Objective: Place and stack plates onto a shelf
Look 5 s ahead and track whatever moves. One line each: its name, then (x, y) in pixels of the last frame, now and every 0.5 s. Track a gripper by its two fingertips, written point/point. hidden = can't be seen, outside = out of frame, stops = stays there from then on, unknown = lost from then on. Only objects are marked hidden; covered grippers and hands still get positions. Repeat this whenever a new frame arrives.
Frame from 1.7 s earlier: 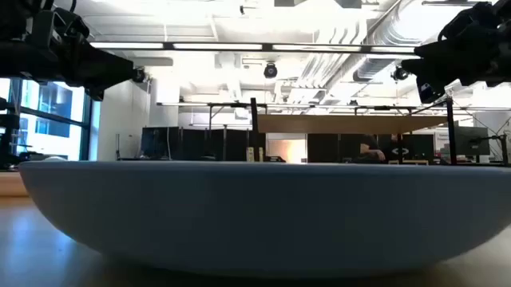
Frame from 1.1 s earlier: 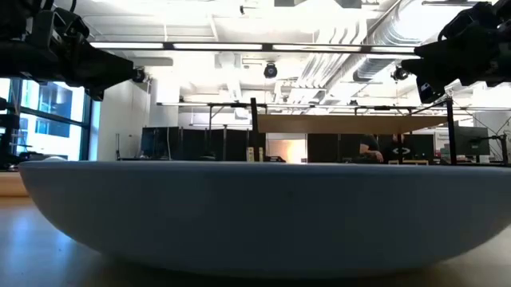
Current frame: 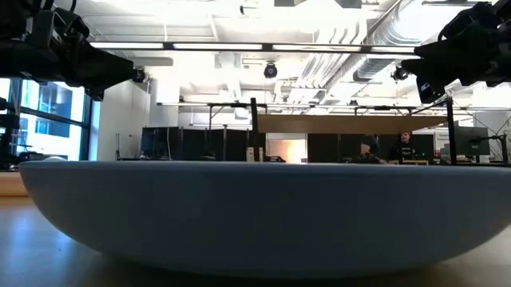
robot's left gripper: (137, 72)/(133, 65) (137, 72)/(133, 65) (137, 72)/(133, 65) (137, 73)/(134, 66) (137, 75)/(135, 65) (139, 69)/(139, 58) (127, 15)/(123, 2) outside outside (161, 5)/outside (160, 8)/outside
robot's right gripper: (414, 54)/(404, 64) (414, 54)/(404, 64) (414, 54)/(404, 64) (414, 54)/(404, 64) (404, 60)/(397, 70) (403, 58)/(397, 71) (404, 16)/(397, 31) outside outside (383, 24)/(387, 39) (389, 51)/(397, 65)

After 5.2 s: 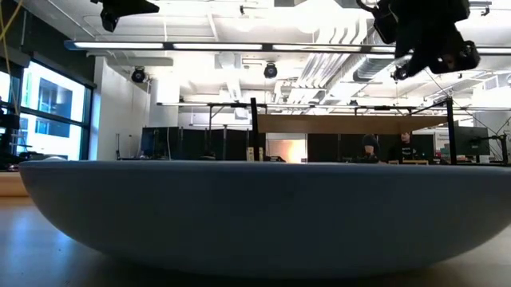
red plate: hidden hidden hidden hidden hidden hidden hidden (473, 171) (456, 128) (431, 65) (386, 43)
robot's left gripper: (160, 8)/outside (157, 23)/(157, 14) (162, 36)/(163, 28) (165, 44)/(166, 37) stops
robot's right gripper: (400, 61)/(409, 75) (432, 119)/(442, 129) (438, 153)/(449, 156) (439, 173)/(449, 175) (445, 197)/(455, 195) (446, 200)/(456, 198) (459, 193)/(459, 193) (445, 162)/(445, 162) (417, 99)/(417, 99) (396, 32)/(396, 32) (364, 10)/(364, 10)

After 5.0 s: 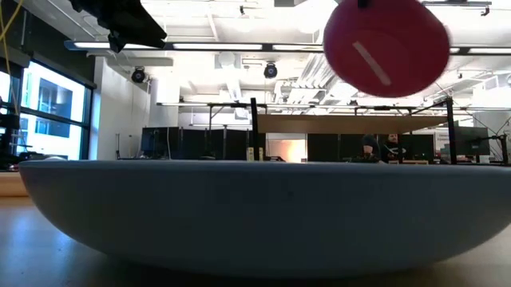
red plate: (386, 43) (363, 56) (362, 76) (377, 95) (381, 100) (383, 104) (384, 104) (386, 104) (387, 111) stops
robot's left gripper: (166, 45)/(166, 37) (166, 45)/(166, 37) (166, 45)/(167, 38) (165, 45)/(167, 37) (166, 44)/(167, 37) (166, 44)/(167, 37) (166, 44)/(167, 37) (166, 44)/(167, 36) (166, 44)/(167, 37) (166, 43)/(167, 35) (126, 72)/(128, 61)
robot's right gripper: (364, 10)/(364, 10) (343, 36)/(343, 36) (353, 71)/(353, 71) (377, 92)/(377, 92) (370, 97)/(370, 97) (372, 100)/(372, 100) (373, 101)/(373, 101) (375, 101)/(375, 101) (375, 102)/(378, 101) (353, 62)/(356, 64) (345, 34)/(349, 37)

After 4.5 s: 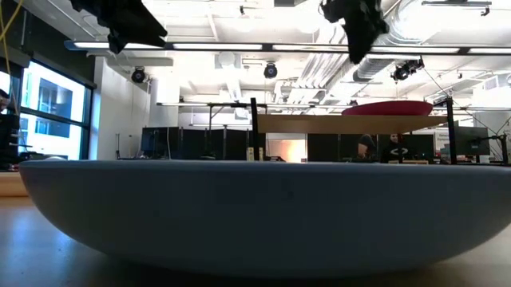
robot's left gripper: (166, 43)/(167, 35) (126, 72)/(128, 61) (77, 50)/(70, 31) (2, 61)/outside outside outside outside outside outside outside outside
robot's right gripper: (353, 62)/(356, 64) (345, 34)/(349, 37) (347, 26)/(352, 30) (350, 19)/(354, 24) stops

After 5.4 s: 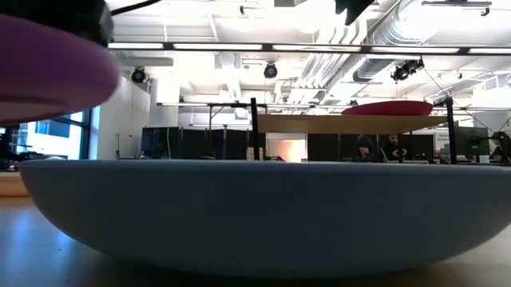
purple plate: (18, 69) (140, 51) (207, 63) (205, 68) (203, 73) (208, 71) (217, 64) (219, 62) (220, 65) (222, 66) (259, 57)
robot's left gripper: (35, 114)/(35, 113) (152, 76)/(152, 76) (189, 64)/(189, 64) (189, 61)/(189, 61) (184, 63)/(184, 63) (185, 62)/(185, 62) (190, 59)/(190, 59) (194, 57)/(194, 57) (194, 57)/(194, 56) (199, 53)/(201, 51) (202, 31)/(205, 27)
robot's right gripper: (339, 17)/(346, 25) (319, 6)/(327, 16) outside/(307, 4) (284, 18)/(291, 25) (261, 36)/(270, 41) (256, 42)/(267, 46) (257, 48)/(268, 52) (262, 51)/(264, 52) (263, 53)/(264, 53) (266, 54)/(266, 54) (290, 56)/(290, 56)

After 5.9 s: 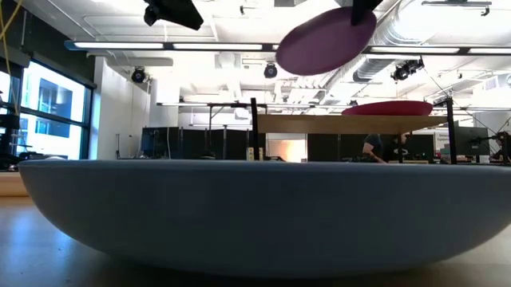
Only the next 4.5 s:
red plate: (387, 111) (387, 111) (387, 111) (387, 111) (387, 111) (387, 111) (385, 111) (382, 111) (379, 110) (377, 110)
purple plate: (326, 41) (345, 41) (363, 41) (376, 55) (385, 77) (380, 91) (381, 98) stops
robot's right gripper: (355, 25)/(355, 25) (379, 18)/(379, 18) (396, 31)/(396, 31) (427, 56)/(427, 56) (419, 80)/(419, 80) (411, 93)/(411, 93) (414, 97)/(414, 97) (414, 98)/(420, 101) (411, 99)/(417, 102) (411, 93)/(417, 96)

